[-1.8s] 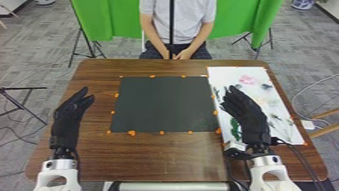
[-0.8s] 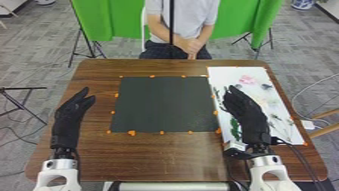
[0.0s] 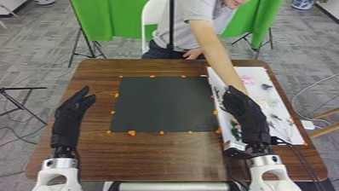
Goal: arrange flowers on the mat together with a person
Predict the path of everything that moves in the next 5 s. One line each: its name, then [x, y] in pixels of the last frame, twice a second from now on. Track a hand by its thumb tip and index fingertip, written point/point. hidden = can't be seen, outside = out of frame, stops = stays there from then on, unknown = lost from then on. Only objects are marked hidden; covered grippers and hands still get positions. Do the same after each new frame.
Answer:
green leafy sprig: [235, 130] hidden [146, 105] [140, 110] [136, 115] stops
left robot hand: [95, 95]/[88, 86] [95, 95]/[88, 86] [96, 95]/[89, 86] [96, 95]/[90, 86] [97, 95]/[90, 85] [91, 97]/[83, 87] [86, 101]/[79, 91] [87, 103]/[80, 94] stops
right robot hand: [222, 103]/[225, 91] [222, 103]/[226, 90] [223, 103]/[226, 90] [224, 103]/[226, 90] [224, 102]/[226, 89] [228, 100]/[230, 88] [269, 90]/[273, 79] [290, 107]/[298, 102] [283, 122]/[298, 112] [277, 127]/[291, 118] [277, 130]/[286, 122]
human hand on the left: [236, 126]/[244, 127] [254, 108]/[262, 109] [177, 99]/[177, 98] [138, 104]/[134, 103] [135, 110]/[131, 109] [188, 68]/[191, 69] [190, 48]/[193, 53] [169, 55]/[167, 60] stops
human hand on the right: [184, 56]/[187, 59] [183, 56]/[186, 59] [183, 56]/[186, 59] [182, 56]/[185, 59] [182, 56]/[184, 59] [180, 56]/[183, 60] [176, 56]/[178, 60] [173, 54]/[174, 58] outside outside [173, 55]/[174, 59]

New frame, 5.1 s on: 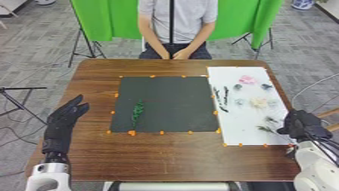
three-branched stem with buds: [275, 128] [262, 110] [212, 94] [176, 99] [170, 105] [164, 112] [159, 116] [157, 116] [157, 115] [158, 113] [160, 114]
left robot hand: [88, 104]/[82, 95] [90, 105]/[83, 96] [92, 105]/[86, 96] [93, 105]/[88, 96] [94, 106]/[89, 97] [95, 107]/[91, 98] stops
right robot hand: [276, 131]/[285, 123] [264, 113]/[274, 110] [215, 96]/[224, 94] [178, 101]/[186, 99] [170, 107]/[178, 103] [162, 112]/[171, 107] [157, 115]/[165, 110] [155, 114]/[163, 110] [157, 115]/[165, 110] [158, 114]/[166, 110] [160, 112]/[169, 107]

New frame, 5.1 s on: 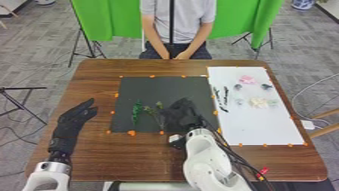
dark green V-shaped stem: [221, 99] [221, 99] [221, 99] [221, 99] [201, 109] [192, 113] [189, 115] stops
right robot hand: [160, 112]/[169, 107] [191, 107]/[200, 101] [221, 102]/[230, 95] [252, 97]/[260, 89] [249, 97]/[255, 90] [248, 98]/[252, 91] [246, 100]/[250, 92] [240, 107]/[245, 98] [228, 92]/[231, 84] [238, 95]/[244, 86] [235, 103]/[239, 94]
human hand on the left: [170, 55]/[168, 60] [185, 52]/[185, 57] [201, 48]/[201, 54] [216, 45]/[217, 51] [190, 91]/[193, 94] [206, 74]/[206, 80] [215, 42]/[214, 48] [169, 53]/[168, 59] [169, 56]/[168, 60] stops

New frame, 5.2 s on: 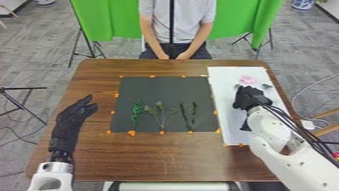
small pale blue flower: [239, 102] hidden hidden hidden hidden [126, 109] [129, 109] stops
left robot hand: [97, 104]/[91, 95] [86, 106]/[79, 96] [74, 107]/[66, 98] [67, 108]/[58, 98] [75, 104]/[66, 95] [77, 103]/[69, 93] [77, 102]/[68, 93] [76, 105]/[66, 95] [76, 108]/[68, 99] [82, 109]/[75, 99] [87, 109]/[80, 99]
right robot hand: [233, 106]/[237, 98] [200, 97]/[202, 90] [167, 89]/[167, 82] [134, 87]/[131, 81] [117, 106]/[112, 99] [123, 109]/[118, 103] [123, 105]/[118, 96] [115, 94]/[113, 81] [215, 36]/[198, 9] [233, 74]/[228, 58] [247, 103]/[253, 96]

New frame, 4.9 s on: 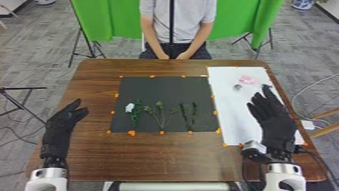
right robot hand: [247, 104]/[253, 97] [248, 100]/[253, 93] [249, 102]/[253, 96] [249, 104]/[252, 98] [248, 104]/[251, 98] [247, 104]/[250, 98] [246, 105]/[250, 98] [250, 106]/[253, 98] [266, 107]/[269, 96] [264, 96]/[275, 81] [264, 105]/[271, 94]
human hand on the left: [169, 56]/[168, 60] [181, 54]/[180, 59] [233, 58]/[236, 62] [239, 97]/[247, 98] [182, 93]/[184, 93] [144, 92]/[140, 91] [175, 87]/[172, 88] [189, 49]/[189, 55] [169, 55]/[168, 60] stops

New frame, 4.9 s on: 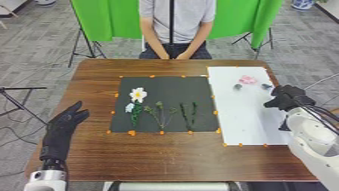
right robot hand: [264, 105]/[272, 93] [266, 107]/[269, 98] [241, 91]/[242, 83] [180, 81]/[178, 74] [147, 101]/[142, 93] [149, 104]/[145, 96] [152, 103]/[148, 95] [167, 83]/[165, 69] [228, 42]/[227, 16] [258, 99]/[266, 87] [261, 112]/[270, 103]

